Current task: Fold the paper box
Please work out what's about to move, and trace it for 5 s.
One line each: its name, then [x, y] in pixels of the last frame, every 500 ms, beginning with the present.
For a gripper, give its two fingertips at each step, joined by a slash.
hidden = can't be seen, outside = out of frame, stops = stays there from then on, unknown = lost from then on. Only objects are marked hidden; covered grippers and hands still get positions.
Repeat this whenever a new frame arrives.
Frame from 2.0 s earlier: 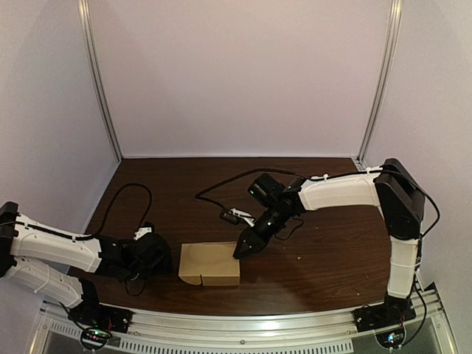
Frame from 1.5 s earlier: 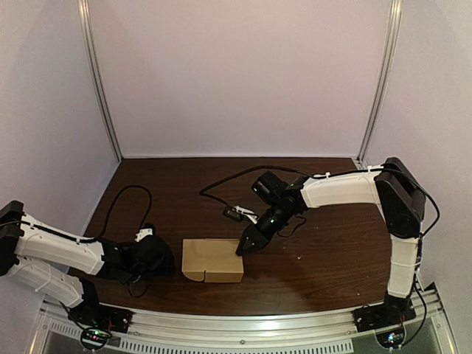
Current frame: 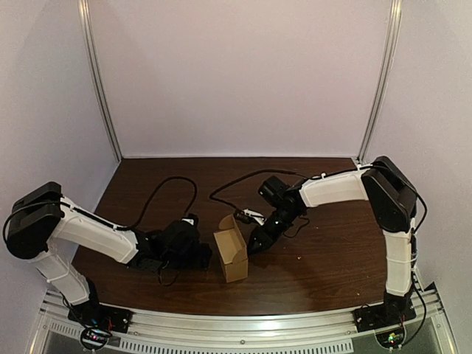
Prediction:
brown cardboard box: [232, 252] [232, 252] [232, 252] [232, 252] [229, 251] [228, 251] [228, 251] [225, 239] [226, 228] stops
left gripper: [212, 252]/[208, 268] [217, 227]/[204, 244] [217, 226]/[201, 239] [215, 230]/[199, 241] [210, 234]/[193, 243] [203, 233]/[185, 245] [196, 232]/[177, 246] [193, 224]/[175, 241] [213, 215]/[198, 230] [214, 190]/[201, 210] [217, 191]/[204, 210]
right gripper: [247, 251]/[249, 254] [274, 190]/[276, 194] [270, 204]/[273, 208] [257, 238]/[262, 243] [245, 263]/[251, 267] [243, 265]/[248, 270] [241, 268]/[246, 272] [238, 250]/[243, 255] [244, 227]/[247, 231] [254, 207]/[256, 220] [253, 210]/[253, 222]

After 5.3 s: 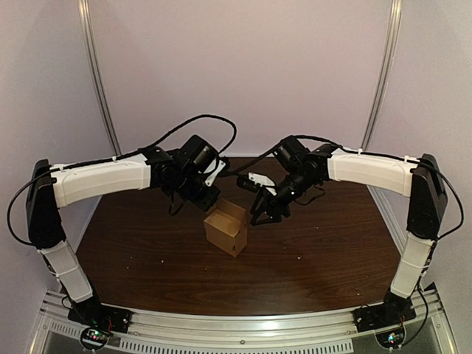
right gripper: [251, 212]/[251, 224] [249, 216]/[249, 225] [246, 220]/[247, 226] [243, 223]/[244, 227] [242, 224]/[244, 228] [242, 224]/[244, 228] [241, 225]/[244, 229] stops

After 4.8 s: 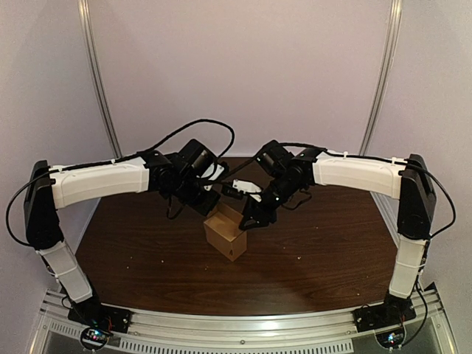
right gripper: [239, 227]/[242, 230] [239, 229]/[241, 232] [239, 230]/[241, 234] [238, 232]/[240, 235] [237, 232]/[240, 235] [238, 233]/[240, 236] [239, 234]/[241, 237] [240, 235]/[242, 239] [239, 236]/[241, 239] [238, 237]/[240, 240] [238, 236]/[240, 243]

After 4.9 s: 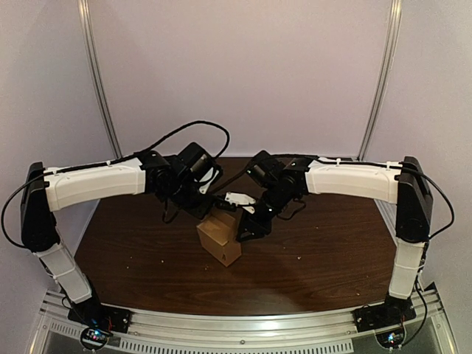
brown cardboard box: [219, 238] [223, 242] [224, 241] [225, 242] [226, 243] [226, 244] stops
left gripper: [215, 200]/[202, 220] [220, 204]/[205, 223] [221, 204]/[205, 223] [221, 204]/[205, 223] [221, 204]/[206, 223] [221, 205]/[207, 224] [222, 205]/[207, 224] [222, 208]/[206, 225] [221, 211]/[205, 226] stops
right gripper: [236, 238]/[238, 242] [244, 231]/[245, 246] [239, 234]/[241, 242] [239, 238]/[241, 241] [240, 239]/[242, 243] [240, 240]/[242, 244] [240, 240]/[242, 244] [239, 242]/[241, 245] stops

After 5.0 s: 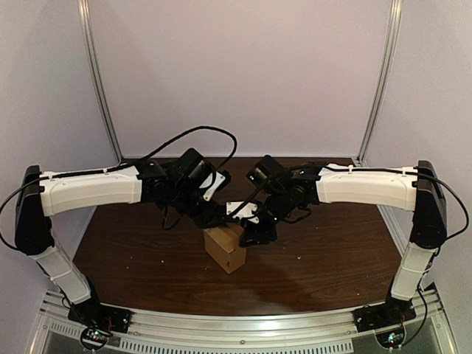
left gripper: [222, 215]/[204, 229] [221, 217]/[202, 232] [219, 215]/[201, 229] [219, 213]/[201, 228] [219, 211]/[200, 227] [216, 214]/[198, 230] [215, 217]/[197, 231] [214, 219]/[197, 235] [213, 222]/[198, 238] [212, 224]/[196, 241] [211, 228]/[195, 245]

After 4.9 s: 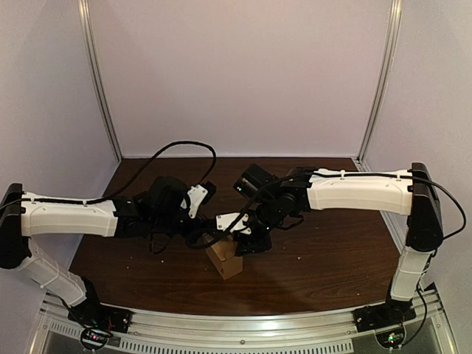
left gripper: [211, 226]/[195, 243] [210, 231]/[193, 248] [211, 231]/[193, 249] [211, 230]/[193, 249] [207, 227]/[189, 246] [203, 224]/[185, 242] [200, 224]/[181, 242] [195, 235]/[180, 254] [193, 226]/[179, 247] [201, 232]/[186, 251] [199, 225]/[184, 246]
right gripper: [235, 253]/[237, 256] [235, 251]/[238, 254] [232, 240]/[234, 248] [229, 231]/[231, 244] [230, 235]/[232, 248] [231, 240]/[232, 252] [231, 243]/[233, 256] stops

